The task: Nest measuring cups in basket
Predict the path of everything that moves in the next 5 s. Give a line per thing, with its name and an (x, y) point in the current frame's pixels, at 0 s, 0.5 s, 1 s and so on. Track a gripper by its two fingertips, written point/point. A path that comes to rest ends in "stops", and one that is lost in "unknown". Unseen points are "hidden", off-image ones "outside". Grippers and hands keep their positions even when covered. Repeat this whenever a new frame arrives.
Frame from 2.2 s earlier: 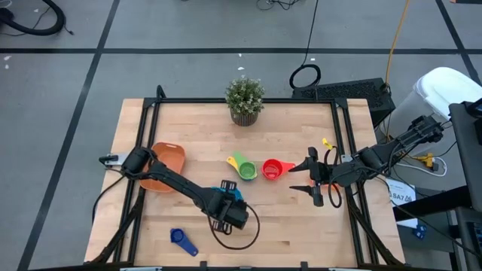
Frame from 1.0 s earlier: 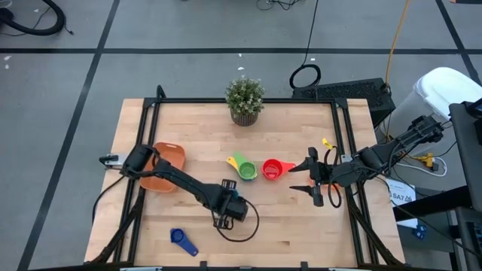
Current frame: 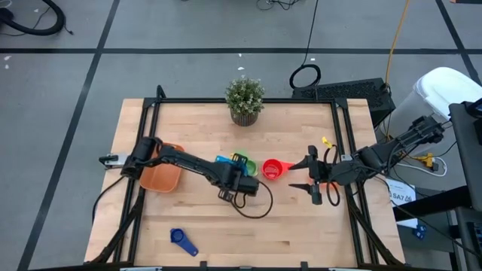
light blue measuring cup: (233, 165) (235, 160) (242, 164) (242, 159) (242, 156) hidden hidden hidden hidden hidden hidden
green measuring cup: (246, 166) (248, 164) (248, 163) (246, 155) (245, 153) (244, 150) hidden hidden hidden hidden hidden
robot's left gripper: (237, 174)/(237, 175) (239, 169)/(238, 170) (250, 178)/(249, 179) (246, 170)/(246, 171) (245, 161)/(245, 161) (246, 156)/(243, 160) (247, 156)/(243, 164) (251, 155)/(247, 164) (249, 164)/(248, 166) (249, 175)/(248, 176) (250, 178)/(250, 187)

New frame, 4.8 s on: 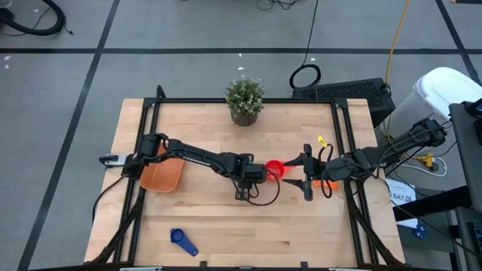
robot's left gripper: (250, 178)/(250, 182) (252, 174)/(252, 184) (239, 153)/(239, 162) (237, 161)/(236, 174) (235, 159)/(236, 177) (232, 155)/(233, 174) (232, 133)/(234, 152) (230, 139)/(230, 157) (227, 145)/(227, 163) (224, 154)/(227, 171) (224, 165)/(226, 183)

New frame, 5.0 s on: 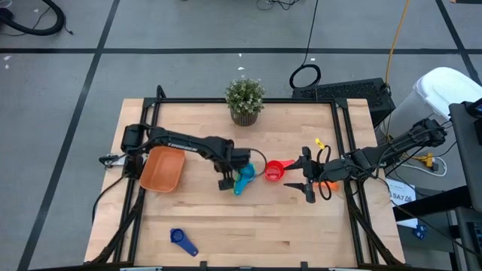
robot's left gripper: (224, 165)/(226, 183) (226, 165)/(229, 183) (234, 172)/(243, 188) (232, 173)/(247, 185) (233, 183)/(250, 193) (233, 183)/(249, 192) (233, 181)/(250, 189) (236, 182)/(253, 191) (234, 183)/(250, 191) (234, 184)/(250, 193) (240, 188)/(245, 191)
robot's right gripper: (284, 183)/(283, 169) (284, 183)/(284, 169) (284, 183)/(284, 170) (287, 191)/(284, 177) (293, 188)/(289, 173) (295, 193)/(290, 178) stops

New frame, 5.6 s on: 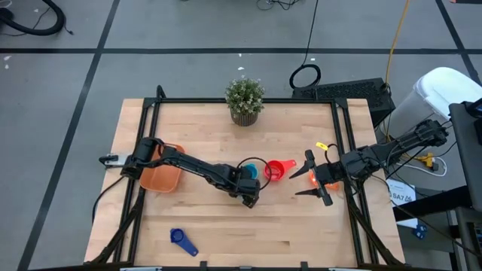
light blue measuring cup: (248, 178) (247, 178) (247, 178) hidden (246, 177) (248, 177) (254, 176) (259, 173) (261, 177) (260, 187) (259, 190)
green measuring cup: (247, 178) (246, 178) hidden hidden hidden hidden (255, 177) (260, 174) (262, 177) (261, 187) (261, 190)
robot's left gripper: (235, 187)/(249, 197) (236, 178)/(248, 187) (244, 173)/(253, 185) (248, 172)/(254, 186) (246, 172)/(251, 185) (247, 178)/(248, 181) (257, 179)/(257, 182) (269, 175)/(270, 177) (265, 181)/(266, 183) (264, 197)/(265, 200) (265, 194)/(265, 197)
robot's right gripper: (295, 193)/(290, 178) (295, 193)/(290, 178) (295, 192)/(290, 178) (295, 192)/(290, 178) (295, 192)/(289, 177) (293, 189)/(289, 174) (294, 186)/(290, 172) (314, 158)/(313, 143) (301, 167)/(304, 154) (292, 151)/(296, 139) (291, 158)/(294, 147)

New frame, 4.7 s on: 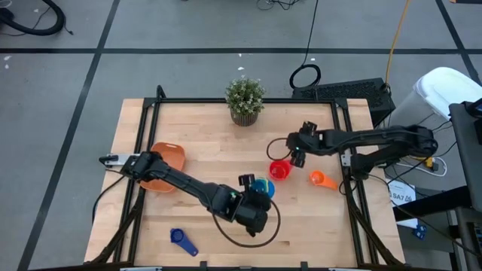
light blue measuring cup: (259, 191) (259, 189) (262, 177) (267, 170) (271, 184) (264, 183) (250, 184) (242, 181) stops
green measuring cup: (261, 191) (261, 189) (264, 178) (267, 167) hidden hidden hidden hidden hidden hidden hidden
yellow measuring cup: (261, 192) (261, 190) (265, 178) (268, 168) hidden hidden hidden hidden hidden hidden hidden
red measuring cup: (282, 169) (279, 178) (280, 182) (280, 184) (276, 187) (270, 187) (256, 189) (248, 185) (248, 184) (247, 183) (244, 183)
robot's left gripper: (264, 197)/(264, 200) (265, 193)/(265, 195) (264, 180)/(264, 182) (278, 170)/(278, 172) (277, 183)/(278, 185) (267, 183)/(268, 185) (249, 187)/(252, 194) (243, 180)/(246, 191) (252, 179)/(256, 190) (264, 181)/(267, 193) (246, 183)/(250, 194)
robot's right gripper: (291, 148)/(295, 137) (293, 175)/(293, 165) (292, 161)/(294, 151) (300, 162)/(302, 152) stops

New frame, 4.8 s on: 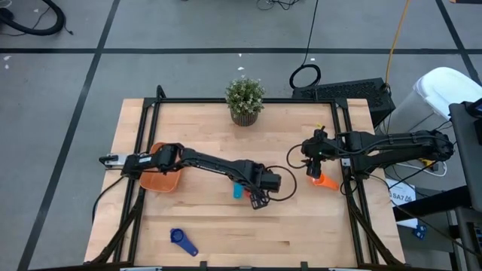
light blue measuring cup: (241, 181) (234, 180) (228, 179) (227, 178) (224, 178) (224, 178) hidden hidden hidden hidden (228, 178)
red measuring cup: (247, 182) (238, 183) (231, 184) stops
robot's left gripper: (255, 182)/(258, 193) (237, 185)/(240, 196) (230, 168)/(233, 180) (229, 171)/(236, 184) (211, 172)/(222, 188) (213, 173)/(224, 189) (218, 169)/(228, 186) (221, 169)/(233, 185) (215, 171)/(226, 186) (220, 173)/(231, 189) (222, 178)/(228, 187)

